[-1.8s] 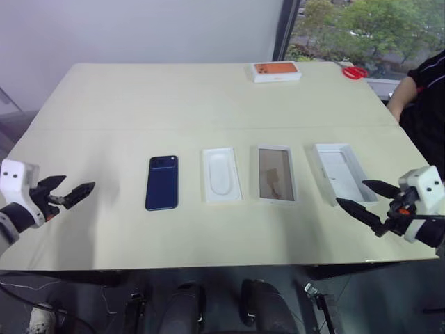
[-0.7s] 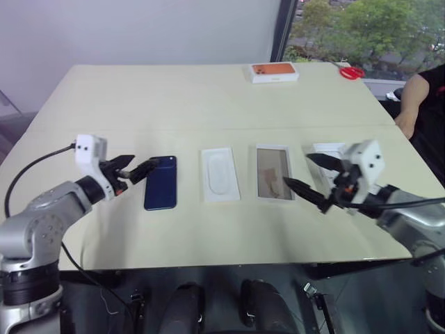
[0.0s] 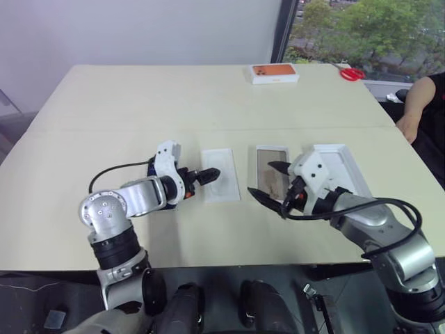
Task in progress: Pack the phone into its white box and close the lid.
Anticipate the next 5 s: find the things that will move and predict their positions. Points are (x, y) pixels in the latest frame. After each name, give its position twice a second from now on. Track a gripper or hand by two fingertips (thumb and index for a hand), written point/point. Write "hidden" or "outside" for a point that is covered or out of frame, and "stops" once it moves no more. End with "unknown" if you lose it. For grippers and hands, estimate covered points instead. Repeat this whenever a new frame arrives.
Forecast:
white molded insert tray: (222, 175) (222, 175) (219, 170) (237, 165) (257, 169) (266, 173) (268, 173) (269, 173) (272, 173) (275, 173) (277, 169)
left gripper: (215, 175)/(220, 172) (213, 181)/(222, 177) (209, 179)/(212, 177) (223, 176)/(225, 174) (243, 177)/(244, 175) (250, 178)/(258, 173) (230, 164)/(237, 161) (200, 171)/(209, 182) (197, 175)/(207, 190) (201, 177)/(211, 192) (204, 177)/(214, 191)
right gripper: (268, 164)/(248, 188) (268, 165)/(248, 190) (268, 165)/(248, 190) (289, 161)/(267, 185) (316, 167)/(293, 190) (324, 173)/(300, 195) (303, 164)/(287, 178) (277, 160)/(271, 167) (275, 160)/(272, 165) (279, 161)/(276, 165) (276, 154)/(273, 158)

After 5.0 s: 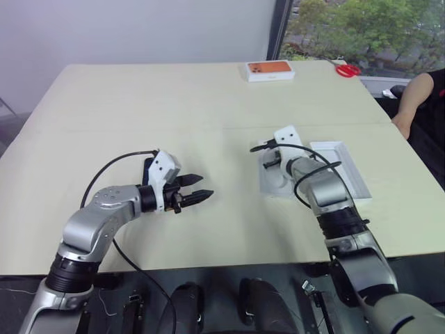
white molded insert tray: (277, 169) (275, 166) (270, 173) (269, 177) stops
white box base with brown interior: (277, 170) (275, 167) (270, 174) (269, 178) stops
dark blue phone: (156, 184) (156, 184) (156, 184) (156, 184) (156, 184) (159, 184) (166, 183) (175, 183) stops
left gripper: (204, 177)/(214, 191) (202, 177)/(213, 191) (192, 175)/(204, 188) (155, 160)/(172, 170) (138, 170)/(149, 173) (143, 183)/(154, 181) (155, 190)/(169, 184) (164, 190)/(175, 182) stops
right gripper: (276, 154)/(273, 158) (273, 165)/(270, 169) (264, 182)/(261, 185) (251, 173)/(249, 176) (207, 177)/(204, 180) (179, 183)/(178, 186) (172, 186)/(171, 188) (171, 186)/(169, 188) (184, 182)/(183, 184) (188, 181)/(187, 183) (184, 183)/(183, 185)
human hand: (392, 122)/(405, 139) (390, 121)/(403, 138) (391, 122)/(404, 139) (390, 121)/(403, 139) (391, 122)/(404, 139) (393, 122)/(405, 140) (395, 124)/(408, 143) stops

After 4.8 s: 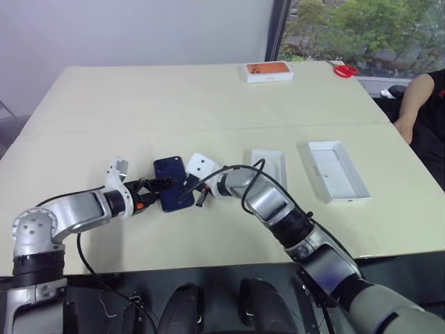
dark blue phone: (174, 184) (173, 183) (171, 182) (172, 178) (184, 168) (201, 155) (215, 158) (251, 164) (270, 176) (277, 178) (277, 179)
white box lid with blue phone picture: (338, 172) (338, 172) (338, 172) (338, 172) (342, 173) (345, 173) stops
left gripper: (163, 190)/(177, 182) (165, 190)/(174, 184) (167, 191)/(172, 187) (168, 191)/(170, 187) (180, 181)/(182, 178) (197, 168)/(200, 165) (211, 171)/(214, 168) (245, 176)/(248, 173) (264, 185)/(266, 182) (273, 186)/(279, 182) (270, 183)/(287, 173)
right gripper: (184, 182)/(183, 184) (184, 183)/(183, 185) (184, 184)/(182, 186) (184, 184)/(182, 186) (216, 171)/(214, 173) (257, 156)/(255, 158) (261, 167)/(259, 169) (291, 173)/(290, 175) (304, 175)/(303, 177) (311, 180)/(310, 182) (310, 179)/(308, 181)
human hand: (395, 125)/(409, 145) (396, 126)/(409, 145) (396, 127)/(409, 146) (397, 127)/(410, 147) (402, 128)/(415, 148) (408, 129)/(421, 148) (407, 128)/(420, 148) (411, 131)/(424, 151) stops

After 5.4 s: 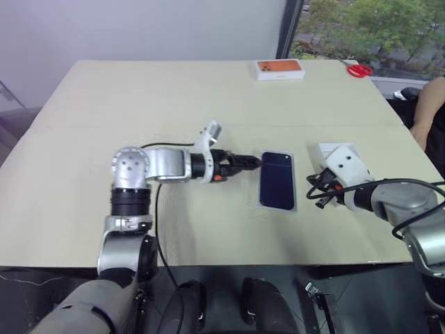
white box base with brown interior: (277, 181) (277, 181) (275, 183) (269, 188) (265, 192) (265, 193) (265, 193) stops
dark blue phone: (277, 180) (277, 180) (274, 182) (269, 187) (265, 190) (264, 191) (264, 191) (264, 191) stops
white box lid with blue phone picture: (347, 174) (347, 174) (347, 174) (347, 174) (347, 174) (347, 174) (348, 174) (342, 169) (298, 153) (225, 166) (229, 174)
left gripper: (257, 165)/(262, 162) (248, 185)/(251, 183) (251, 202)/(253, 200) (253, 214)/(255, 213) (247, 217)/(249, 215) (240, 214)/(241, 212) (232, 202)/(233, 201) (228, 192)/(229, 190) (210, 177)/(212, 176) (203, 172)/(204, 171) (216, 175)/(218, 173)
right gripper: (307, 177)/(306, 179) (303, 180)/(302, 182) (293, 189)/(292, 191) (287, 202)/(286, 204) (287, 208)/(286, 210) (290, 203)/(289, 205) (308, 188)/(307, 190) (319, 177)/(320, 179) (286, 162)/(288, 165) (219, 170)/(222, 173) (229, 159)/(235, 166)
human hand: (410, 130)/(423, 150) (410, 130)/(423, 150) (410, 130)/(423, 151) (409, 131)/(422, 151) (409, 132)/(423, 152) (410, 133)/(425, 155) (411, 133)/(425, 154) (409, 130)/(422, 150) (402, 125)/(414, 144) stops

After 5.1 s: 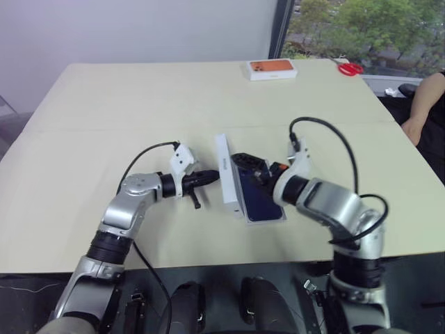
white box lid with blue phone picture: (230, 175) (248, 178) (249, 183) (252, 184) (257, 186) (263, 187) (266, 189) (266, 189) stops
left gripper: (219, 175)/(220, 174) (237, 175)/(238, 173) (217, 168)/(219, 167) (225, 189)/(226, 188) (233, 194)/(234, 192) (241, 198)/(242, 197) (246, 201)/(247, 200) (246, 203)/(248, 202) stops
right gripper: (231, 157)/(238, 165) (269, 158)/(273, 161) (280, 167)/(281, 170) (273, 179)/(273, 181) (278, 185)/(277, 187) (282, 191)/(281, 193) (285, 194)/(284, 197) (285, 193)/(284, 195) (286, 192)/(286, 194) (287, 195)/(286, 197) (287, 196)/(286, 198)
human hand: (403, 127)/(416, 146) (403, 127)/(417, 147) (405, 128)/(418, 147) (410, 131)/(423, 150) (410, 131)/(424, 150) (411, 131)/(424, 150) (411, 131)/(424, 150) (410, 131)/(424, 150) (411, 131)/(425, 151) (413, 134)/(426, 154) (416, 138)/(428, 157)

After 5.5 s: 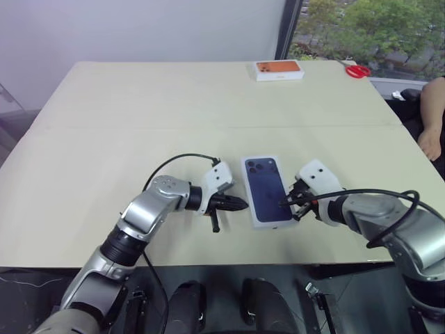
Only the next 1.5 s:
left gripper: (248, 206)/(249, 205) (247, 201)/(248, 200) (250, 175)/(251, 174) (252, 175)/(254, 173)
right gripper: (286, 198)/(286, 200) (286, 197)/(286, 199) (298, 194)/(297, 196) (279, 216)/(278, 219)
human hand: (419, 142)/(430, 160) (415, 136)/(429, 156) (412, 131)/(423, 149) (410, 135)/(419, 150)

